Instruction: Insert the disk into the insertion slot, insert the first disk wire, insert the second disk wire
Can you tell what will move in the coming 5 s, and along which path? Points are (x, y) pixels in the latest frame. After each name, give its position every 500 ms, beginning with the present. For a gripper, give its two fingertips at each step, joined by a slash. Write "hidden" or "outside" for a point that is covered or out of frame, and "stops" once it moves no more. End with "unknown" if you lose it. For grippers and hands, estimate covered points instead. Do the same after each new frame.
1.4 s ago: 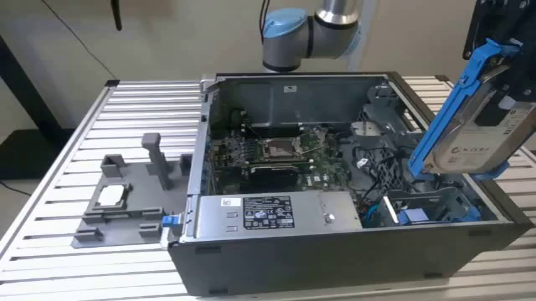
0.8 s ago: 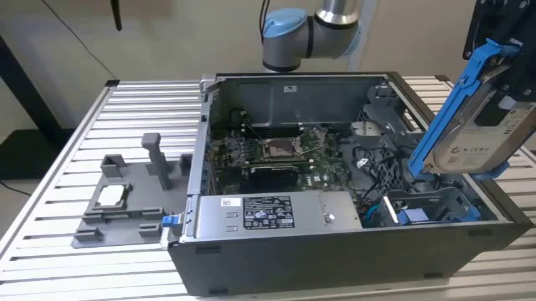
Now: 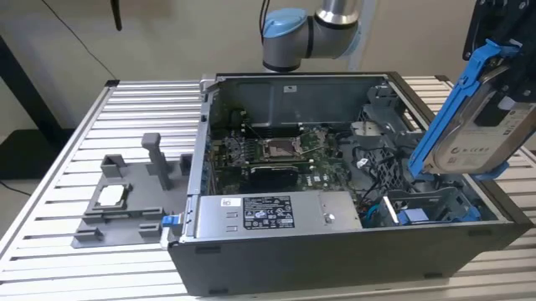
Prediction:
hard disk in blue caddy: (489, 116) (486, 121) (483, 125) (481, 130) (478, 134) (475, 138) (473, 142) (468, 148) (463, 153) (460, 156) (456, 160)
gripper: (470, 110)/(483, 123) (467, 115)/(480, 128) (463, 121)/(476, 134) (460, 127)/(473, 140) (459, 131)/(472, 144) (459, 131)/(472, 145) (457, 135)/(469, 148) (453, 140)/(465, 154) (448, 145)/(460, 158) (444, 147)/(455, 160) (441, 151)/(451, 165)

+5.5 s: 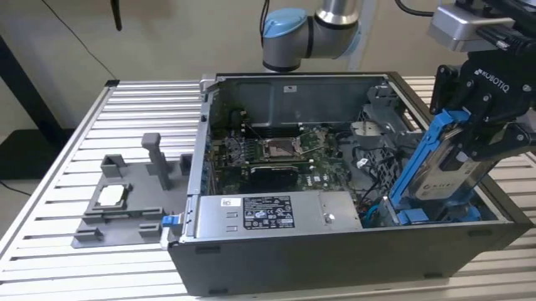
hard disk in blue caddy: (453, 164) (451, 167) (448, 172) (445, 177) (431, 194) (418, 212) (414, 217) (410, 223) stops
gripper: (437, 154)/(447, 167) (436, 156)/(446, 169) (433, 161)/(443, 174) (430, 166)/(439, 179) (429, 168)/(438, 181) (427, 166)/(439, 184) (428, 161)/(443, 183) (434, 157)/(450, 179) (434, 149)/(449, 169) stops

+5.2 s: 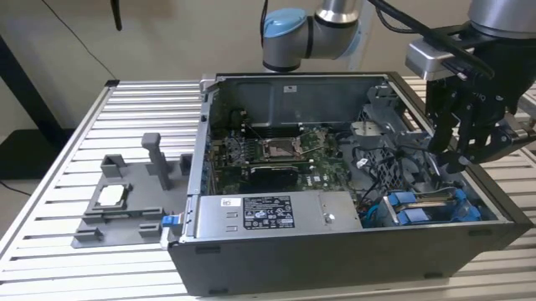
gripper: (436, 151)/(452, 170) (437, 152)/(454, 171) (438, 153)/(449, 166) (441, 157)/(446, 162) (441, 158)/(446, 162) (441, 160)/(445, 164) (442, 162)/(446, 167) (441, 164)/(446, 169) (439, 166)/(443, 172) (437, 168)/(441, 173) (442, 168)/(447, 173)

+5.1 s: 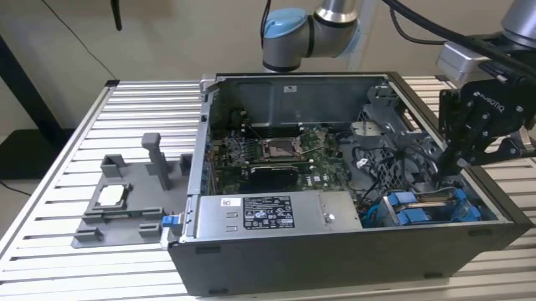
gripper: (443, 168)/(448, 173) (444, 169)/(448, 175) (443, 173)/(448, 179) (444, 178)/(448, 183) (444, 182)/(448, 188) (442, 185)/(446, 190) (441, 185)/(445, 191) (441, 186)/(444, 191) stops

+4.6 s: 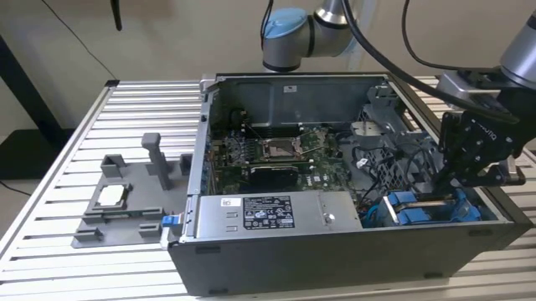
gripper: (439, 185)/(442, 191) (437, 188)/(440, 193) (436, 188)/(440, 194) (440, 180)/(446, 189) (441, 179)/(447, 189) (441, 179)/(447, 188) (443, 176)/(449, 185) (445, 173)/(451, 183) (446, 171)/(453, 180) stops

